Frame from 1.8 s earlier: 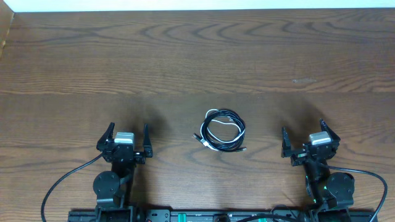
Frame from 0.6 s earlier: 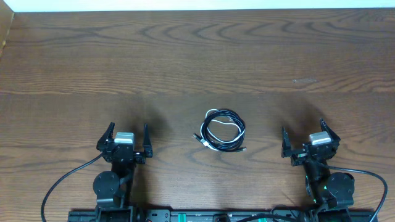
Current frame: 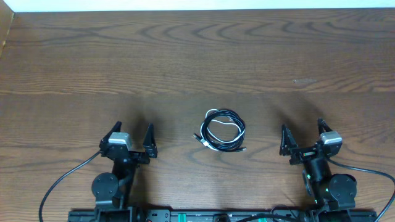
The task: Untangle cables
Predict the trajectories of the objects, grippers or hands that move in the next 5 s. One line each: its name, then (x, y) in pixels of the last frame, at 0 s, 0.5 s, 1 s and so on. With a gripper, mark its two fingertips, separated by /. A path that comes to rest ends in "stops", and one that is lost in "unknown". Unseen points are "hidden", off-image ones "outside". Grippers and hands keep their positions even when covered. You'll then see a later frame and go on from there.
black cable: (223, 131) (223, 131) (223, 131) (223, 131) (223, 131) (223, 131) (221, 130) (215, 127) (209, 125) (204, 126) (203, 126)
white cable: (220, 129) (220, 129) (220, 129) (220, 129) (220, 129) (220, 129) (218, 128) (213, 126) (208, 124) (203, 125) (202, 125)
robot's left gripper: (120, 123)/(150, 125) (131, 104)/(159, 110) (162, 109)/(182, 122) (153, 138)/(178, 141) (163, 146)/(188, 155) (163, 142)/(189, 152) (164, 137)/(190, 146) stops
robot's right gripper: (284, 125)/(316, 120) (282, 132)/(312, 121) (258, 143)/(280, 139) (229, 148)/(253, 134) (207, 123)/(229, 109) (221, 119)/(237, 110) (228, 123)/(241, 116) (230, 118)/(231, 117) (222, 119)/(226, 117) (215, 119)/(224, 117) (218, 111)/(218, 111)

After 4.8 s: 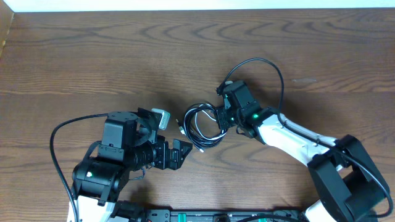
black cable: (203, 126) (203, 126) (203, 126) (203, 126) (202, 127) (198, 128) (209, 101) (215, 126) (228, 147) (228, 148) (224, 148)
white cable: (202, 125) (202, 125) (202, 125) (202, 125) (202, 124) (198, 125) (213, 99) (218, 129) (231, 146) (230, 146) (224, 149)
robot's left gripper: (165, 139)/(191, 147) (165, 138)/(191, 146) (165, 139)/(191, 147) (165, 139)/(191, 147) (165, 139)/(191, 147) (168, 140)/(186, 146) (182, 131)/(183, 131) (187, 127)/(199, 134) (186, 131)/(199, 137) stops
robot's right gripper: (215, 113)/(220, 111) (220, 115)/(227, 113) (222, 117)/(229, 115) (212, 118)/(218, 116) (215, 120)/(217, 119) (212, 118)/(212, 118) (214, 98)/(214, 98) (204, 115)/(213, 108) (233, 139)/(264, 130) (238, 144)/(256, 143) (233, 140)/(237, 139)

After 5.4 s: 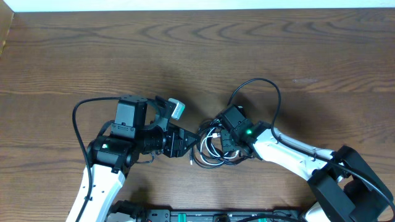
black cable: (220, 144) (223, 120) (240, 119) (245, 133) (246, 138) stops
white cable: (218, 146) (214, 118) (251, 121) (263, 136) (261, 136) stops
robot's left gripper: (186, 132)/(199, 139) (186, 133)/(199, 139) (213, 141)/(224, 154) (216, 132)/(230, 147) (217, 135)/(230, 149) (217, 135)/(230, 150) (216, 135)/(229, 150) (216, 135)/(230, 150) (216, 135)/(230, 150) (215, 136)/(229, 151) (213, 134)/(227, 148)
robot's right gripper: (230, 139)/(230, 139) (221, 96)/(221, 96) (260, 95)/(260, 95) (268, 114)/(307, 109) (256, 146)/(287, 143) (243, 146)/(254, 145) (231, 127)/(242, 126) (247, 127)/(260, 128) (224, 124)/(240, 123) (234, 126)/(248, 126) (246, 128)/(263, 130)

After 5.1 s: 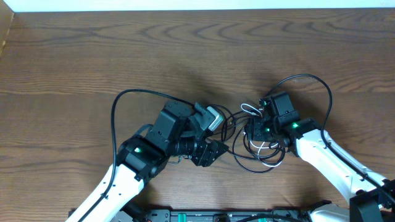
black cable: (246, 138) (246, 138) (246, 138) (246, 138) (246, 138) (246, 138) (246, 138) (238, 123) (241, 123) (248, 134) (248, 133)
white cable: (260, 134) (260, 134) (260, 134) (260, 134) (260, 134) (259, 133) (259, 133) (251, 107) (254, 119) (262, 147) (260, 143)
robot's left gripper: (213, 134)/(227, 149) (213, 135)/(228, 149) (213, 135)/(228, 149) (213, 135)/(228, 149) (214, 136)/(228, 149) (214, 136)/(228, 149) (213, 136)/(228, 149) (213, 137)/(227, 150) (215, 134)/(229, 148) (222, 128)/(236, 141) (223, 130)/(237, 143)
robot's right gripper: (245, 129)/(262, 130) (246, 135)/(265, 137) (249, 130)/(267, 132) (254, 134)/(263, 135) (256, 134)/(265, 134) (260, 138)/(263, 138) (258, 136)/(258, 136) (256, 87)/(256, 87) (302, 66)/(302, 66) (283, 99)/(287, 97) (269, 148)/(281, 148)

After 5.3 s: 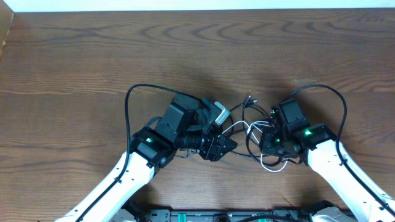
black cable: (248, 133) (248, 133) (248, 133) (247, 132) (241, 129) (232, 127) (234, 137) (243, 152) stops
white cable: (259, 139) (259, 138) (258, 137) (258, 136) (254, 121) (249, 102) (253, 113) (272, 134) (337, 127) (377, 105) (380, 78)
robot's left gripper: (223, 133)/(236, 145) (223, 133)/(236, 146) (222, 134)/(236, 146) (222, 134)/(236, 147) (222, 135)/(235, 147) (221, 136)/(234, 149) (225, 117)/(245, 138) (222, 121)/(243, 141) (221, 123)/(241, 143) (220, 125)/(240, 144) (218, 129)/(239, 147)
robot's right gripper: (260, 145)/(269, 146) (261, 143)/(274, 150) (264, 138)/(276, 144) (265, 131)/(271, 134) (247, 117)/(247, 117) (249, 84)/(249, 84) (256, 113)/(256, 113) (280, 109)/(280, 109) outside outside outside

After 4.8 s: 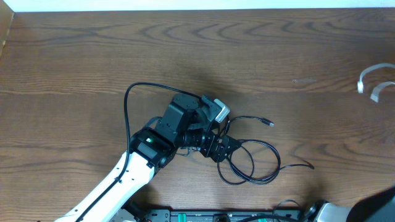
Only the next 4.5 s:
black cable: (243, 152) (243, 152) (243, 152) (243, 152) (243, 152) (243, 152) (238, 153) (233, 155) (227, 152) (223, 141)
robot's left gripper: (220, 126)/(240, 145) (216, 132)/(237, 150) (217, 132)/(237, 150) (208, 128)/(231, 144) (184, 111)/(210, 116) (171, 110)/(198, 114) stops
robot's right gripper: outside outside outside (297, 97)/(320, 106) (253, 128)/(277, 120) (233, 158)/(251, 140) (228, 168)/(243, 156) (226, 169)/(236, 165) (218, 157)/(227, 157) (228, 135)/(249, 137)

